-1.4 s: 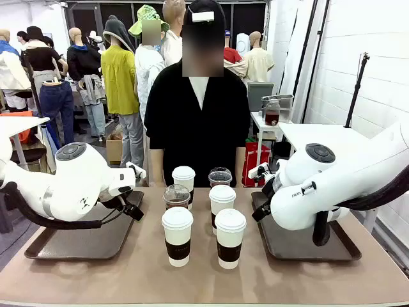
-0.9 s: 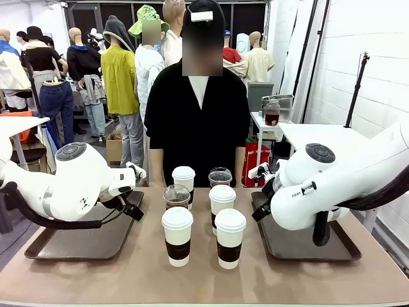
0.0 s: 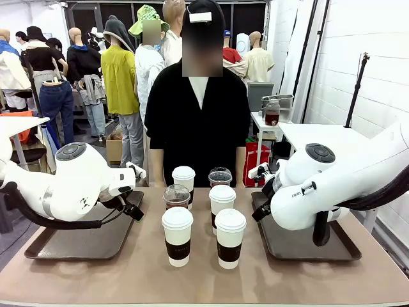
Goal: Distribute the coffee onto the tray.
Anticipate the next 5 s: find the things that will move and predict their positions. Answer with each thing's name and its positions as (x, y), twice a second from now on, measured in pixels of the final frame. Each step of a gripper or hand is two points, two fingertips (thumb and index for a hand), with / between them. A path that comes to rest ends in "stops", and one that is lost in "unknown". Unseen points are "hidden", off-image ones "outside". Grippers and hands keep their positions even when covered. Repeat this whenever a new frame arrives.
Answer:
white paper coffee cup with dark sleeve: (183, 188) (183, 188) (183, 188) (183, 188) (183, 188) (183, 188) (183, 188) (183, 188) (183, 188) (183, 187) (178, 172)
hand on the left: (164, 191)/(161, 198) (165, 191)/(162, 198) (166, 191)/(163, 198) (167, 191)/(164, 198) (169, 190)/(165, 197) (171, 189)/(167, 195) (173, 187)/(167, 193) (184, 162)/(175, 168) (195, 164)/(181, 166) (194, 166)/(181, 172) (189, 151)/(175, 156)
hand on the right: (236, 190)/(239, 197) (238, 190)/(240, 197) (239, 190)/(241, 197) (240, 191)/(242, 198) (242, 190)/(245, 197) stops
robot's left gripper: (146, 222)/(128, 211) (146, 221)/(129, 209) (147, 199)/(129, 187) (141, 183)/(122, 171) (142, 184)/(125, 172) (145, 178)/(133, 166) (145, 172)/(133, 161) stops
robot's right gripper: (273, 208)/(255, 220) (273, 208)/(255, 220) (275, 189)/(257, 200) (283, 170)/(266, 183) (281, 170)/(265, 183) (279, 161)/(269, 176) (276, 158)/(270, 173) stops

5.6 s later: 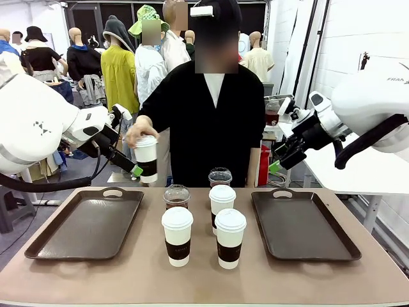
white paper coffee cup with dark sleeve: (147, 159) (126, 171) (105, 183) (88, 192) stops
hand on the left: (158, 137)/(137, 145) (136, 152)/(114, 156) (114, 167)/(92, 168) (104, 176)/(83, 176) (137, 163)/(125, 167) (185, 166)/(179, 171) (174, 186)/(169, 193) (172, 186)/(168, 193) (171, 186)/(167, 192) (170, 185)/(165, 192) (171, 182)/(166, 188)
hand on the right: (245, 191)/(248, 198) (249, 190)/(251, 197) (252, 189)/(254, 197) (254, 189)/(257, 196) (254, 188)/(256, 196) (251, 187)/(254, 194) (240, 177)/(243, 183) (227, 152)/(231, 161) (221, 166)/(228, 177) (214, 179)/(225, 193) (211, 183)/(223, 197)
robot's right gripper: (277, 154)/(271, 168) (289, 143)/(286, 155) (298, 147)/(297, 159) (297, 157)/(298, 169) (297, 160)/(298, 171) (297, 160)/(298, 171) (287, 162)/(290, 173) (283, 167)/(287, 178) (278, 173)/(281, 182) (274, 173)/(278, 181) (258, 176)/(261, 183)

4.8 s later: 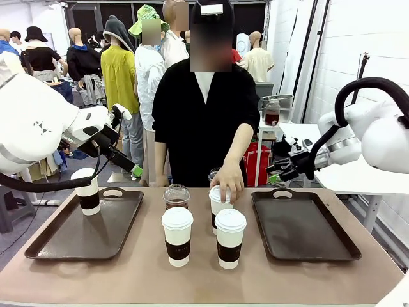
white paper coffee cup with dark sleeve: (222, 210) (223, 199) (224, 187) (201, 144) (185, 143) (166, 148) (131, 162) (97, 178) (81, 194) (68, 207) (67, 208)
hand on the left: (169, 185)/(164, 191) (174, 177)/(169, 183) (179, 169)/(174, 175) (188, 120)/(185, 130) (184, 123)/(179, 136) (163, 132)/(157, 142) (133, 146)/(118, 151) (105, 161)/(81, 162) (92, 177)/(64, 173) (82, 190)/(50, 183) (84, 177)/(56, 182)
hand on the right: (210, 187)/(223, 202) (211, 175)/(223, 190) (212, 163)/(222, 177) (199, 118)/(198, 124) (188, 121)/(179, 128) (204, 128)/(196, 140) (226, 156)/(223, 166) (244, 183)/(246, 189) (244, 182)/(246, 189) (244, 182)/(247, 189) (247, 183)/(250, 190)
robot's right gripper: (266, 172)/(269, 180) (249, 180)/(252, 188) (261, 173)/(263, 181) (266, 173)/(268, 180) (266, 173)/(268, 180) (266, 173)/(268, 180) (266, 173)/(268, 180) (257, 178)/(260, 185) (250, 178)/(253, 188) stops

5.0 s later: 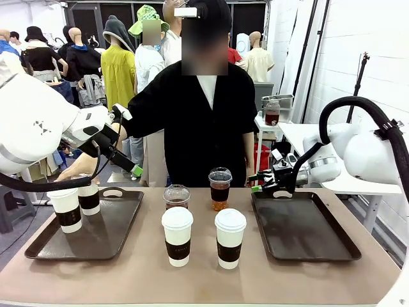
white paper coffee cup with dark sleeve: (178, 236) (178, 236) (178, 236) (178, 236) (178, 236) (178, 236) (179, 228) (184, 206) (188, 185) (174, 163) (118, 164)
clear plastic iced coffee cup: (220, 189) (220, 189) (220, 189) (220, 189) (220, 189) (220, 189) (223, 186) (233, 180) (243, 173) (257, 173) (274, 180)
hand on the left: (84, 177)/(56, 182) (86, 173)/(56, 177) (153, 175)/(141, 180) (181, 176)/(176, 183) (181, 179)/(176, 185) (166, 171)/(160, 175) (158, 160)/(150, 164) (174, 154)/(161, 162) (189, 147)/(172, 160) (183, 136)/(162, 151) (132, 140)/(109, 146)
robot's right gripper: (248, 181)/(251, 190) (240, 185)/(242, 194) (231, 187)/(233, 196) (227, 187)/(229, 196) (221, 188)/(225, 197) (216, 187)/(219, 196) (213, 189)/(216, 195) (215, 187)/(217, 192) (228, 169)/(232, 174) (251, 174)/(257, 180) (268, 181)/(273, 188)

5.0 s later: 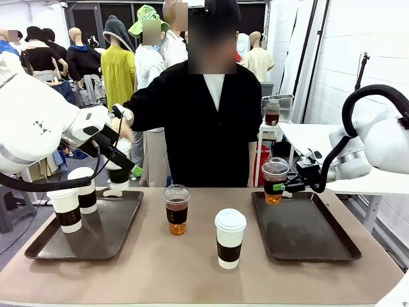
white paper coffee cup with dark sleeve: (118, 164) (68, 218) (56, 224) stops
white paper coffee cup with dark sleeve: (229, 238) (229, 238) (229, 238) (229, 238) (229, 238) (229, 238) (229, 238) (229, 238) (229, 238) (230, 230) (230, 218)
clear plastic iced coffee cup: (274, 180) (279, 185) (276, 185) (275, 187) (273, 188) (273, 188) (273, 188) (273, 188) (270, 188) stops
hand on the left: (132, 140)/(109, 146) (83, 197)/(50, 200) (71, 209)/(36, 210) (137, 188)/(118, 193) (191, 171)/(186, 180) (196, 170)/(195, 180) (192, 172)/(191, 183) (173, 174)/(170, 184) stops
hand on the right: (247, 186)/(250, 193) (246, 184)/(249, 191) (247, 183)/(249, 189) (250, 185)/(253, 192) (253, 186)/(255, 194) (248, 181)/(250, 189) (225, 165)/(229, 173) (212, 175)/(222, 180) (211, 206)/(235, 214) (212, 209)/(240, 217) (215, 194)/(241, 201)
robot's right gripper: (268, 181)/(273, 188) (272, 186)/(277, 193) (270, 185)/(274, 192) (269, 188)/(272, 194) (268, 186)/(273, 194) (270, 186)/(274, 194) (277, 187)/(280, 195) (285, 191)/(288, 199) stops

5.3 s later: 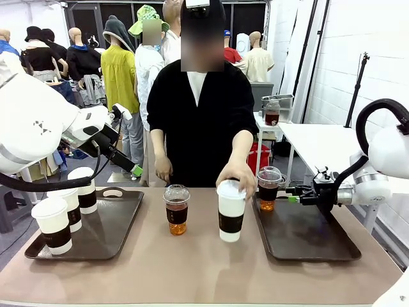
white paper coffee cup with dark sleeve: (231, 210) (221, 177) (206, 156) (197, 150) (167, 158) (131, 169) (120, 186) stops
hand on the left: (172, 173)/(168, 182) (185, 156)/(181, 166) (199, 137)/(193, 150) (200, 135)/(195, 148) (172, 141)/(161, 151) (141, 148)/(123, 155) (132, 167)/(111, 170) (181, 165)/(174, 170) (185, 179)/(181, 185) (181, 185)/(178, 192) (183, 185)/(179, 192)
hand on the right: (217, 185)/(241, 191) (212, 152)/(226, 158) (204, 134)/(209, 142) (205, 129)/(208, 140) (216, 147)/(223, 160) (233, 176)/(243, 183) (247, 185)/(251, 193) (251, 185)/(255, 193) (256, 182)/(259, 190) stops
robot's right gripper: (286, 192)/(289, 199) (287, 194)/(290, 202) (279, 201)/(283, 210) (263, 208)/(267, 219) (246, 209)/(249, 221) (232, 206)/(234, 219) (228, 205)/(230, 218) (228, 205)/(230, 218) (218, 208)/(219, 220) (203, 204)/(204, 217) (195, 204)/(195, 217)

